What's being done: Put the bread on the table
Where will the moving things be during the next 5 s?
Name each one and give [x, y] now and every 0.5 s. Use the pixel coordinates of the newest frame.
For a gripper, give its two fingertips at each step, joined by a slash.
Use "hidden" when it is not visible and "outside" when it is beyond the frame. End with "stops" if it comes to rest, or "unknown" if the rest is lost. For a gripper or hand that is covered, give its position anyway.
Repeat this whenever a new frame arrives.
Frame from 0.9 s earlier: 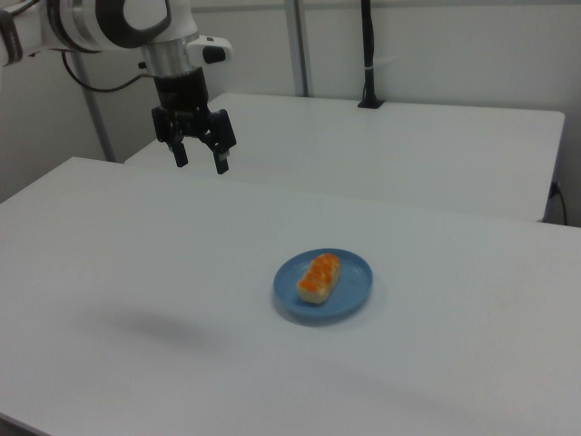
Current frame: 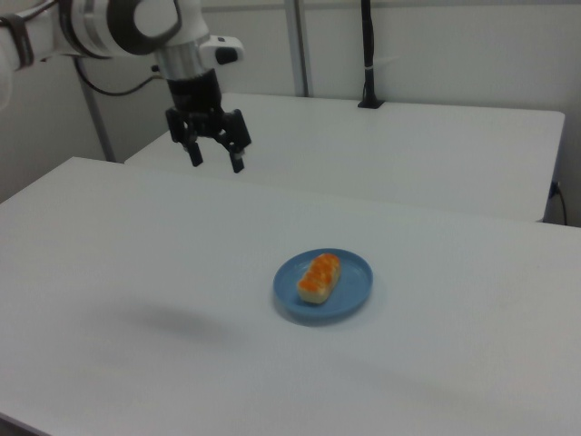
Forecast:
orange-topped bread roll: [320, 278] [320, 278] [319, 278] [315, 277] [310, 281] [307, 288] [306, 298] [305, 309] [294, 349] [296, 357] [299, 363]
round blue plate: [323, 284] [323, 284] [323, 284] [323, 284] [323, 284] [324, 288] [326, 295] [328, 302] stops
gripper: [241, 172]/[203, 167] [305, 223]/[267, 217] [333, 268]/[296, 262] [333, 283]/[305, 279] [332, 276]/[319, 274] [316, 330]/[300, 328] [317, 344]/[301, 342] [319, 313]/[303, 311] [310, 355]/[288, 352] [325, 346]/[279, 339] [275, 234]/[235, 232]

